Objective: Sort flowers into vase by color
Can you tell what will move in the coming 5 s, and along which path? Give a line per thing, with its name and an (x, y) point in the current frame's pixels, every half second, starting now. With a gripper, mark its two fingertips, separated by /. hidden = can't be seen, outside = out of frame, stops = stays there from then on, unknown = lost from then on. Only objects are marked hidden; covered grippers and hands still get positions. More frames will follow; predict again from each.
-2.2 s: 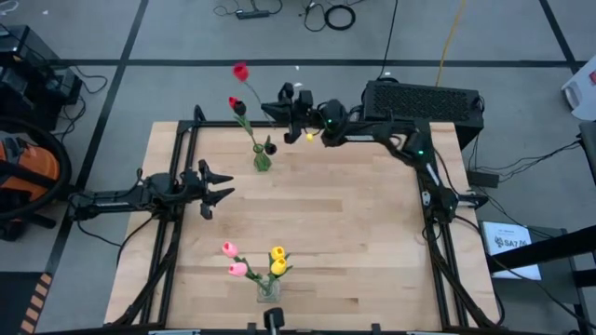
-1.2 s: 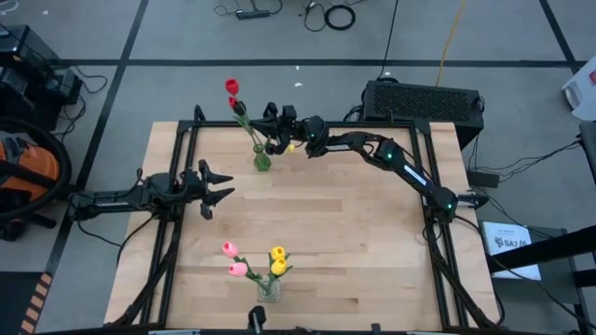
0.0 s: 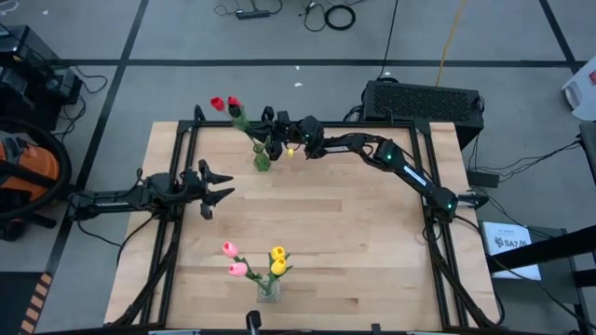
red tulip: (233, 118) (234, 121) (241, 120) (233, 131) (216, 142) (215, 136) stops
robot's left gripper: (233, 179)/(234, 190) (233, 179)/(234, 190) (233, 179)/(234, 190) (233, 179)/(234, 190) (233, 179)/(234, 190) (233, 179)/(234, 190) (233, 179)/(234, 190) (233, 179)/(234, 190) (233, 179)/(234, 190) (232, 179)/(233, 190) (225, 161)/(229, 169)
robot's right gripper: (245, 127)/(245, 127) (245, 130)/(245, 130) (250, 128)/(250, 128) (252, 132)/(251, 130) (259, 128)/(257, 126) (262, 113)/(260, 110) (259, 104)/(260, 100) (253, 127)/(253, 123) (299, 118)/(300, 115) (345, 155)/(345, 154) (349, 165)/(349, 164)

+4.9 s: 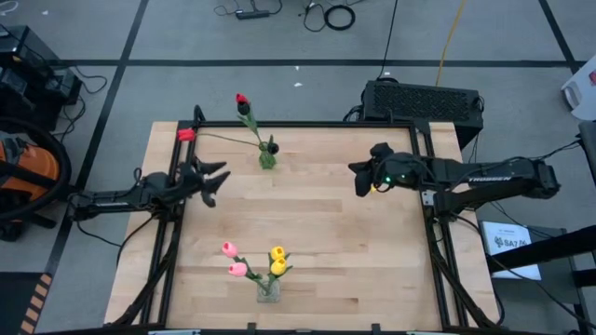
red tulip: (215, 137) (214, 137) (214, 137) (216, 136) (219, 135) (224, 132) (225, 130) (222, 131) (219, 132) stops
robot's left gripper: (227, 166)/(231, 175) (217, 150)/(224, 156) (219, 140)/(227, 146) (223, 134)/(229, 138) (227, 134)/(229, 136) (234, 135)/(235, 137) (233, 129)/(234, 131) (233, 130)/(235, 132) (237, 135)/(241, 141) (239, 156)/(243, 162) (226, 135)/(232, 141)
robot's right gripper: (349, 165)/(349, 165) (351, 154)/(352, 154) stops

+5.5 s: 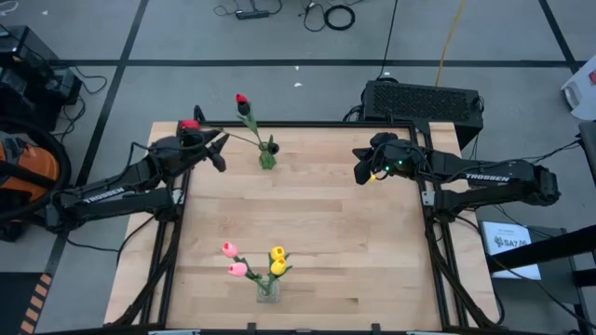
red tulip: (216, 131) (219, 130) (222, 128) (229, 123) (239, 115) (244, 115) (247, 120) (255, 124) (261, 125) stops
green glass vase: (267, 156) (264, 151) (260, 146) stops
robot's left gripper: (223, 130)/(229, 135) (225, 129)/(229, 132) (229, 130)/(230, 131) (242, 122)/(242, 122) (247, 115)/(247, 115) (252, 121)/(255, 123) (249, 117)/(257, 123) (234, 123)/(243, 131) (222, 122)/(230, 131) (226, 160)/(228, 173) (241, 195)/(237, 210)

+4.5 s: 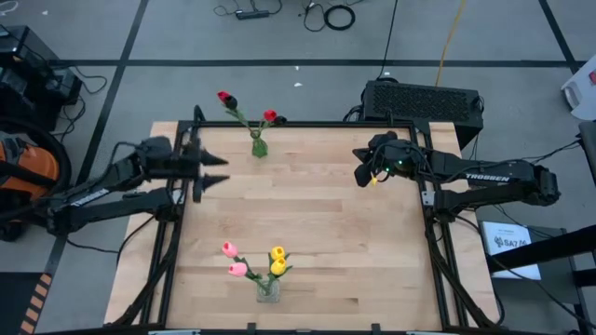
robot's left gripper: (226, 160)/(228, 173) (241, 195)/(237, 210) (229, 203)/(222, 218) stops
robot's right gripper: (353, 151)/(353, 151) (351, 154)/(351, 154) (351, 156)/(351, 156) (350, 155)/(351, 155) (348, 172)/(348, 171) (339, 180)/(339, 179) (350, 194)/(350, 194) (372, 194)/(372, 194) stops

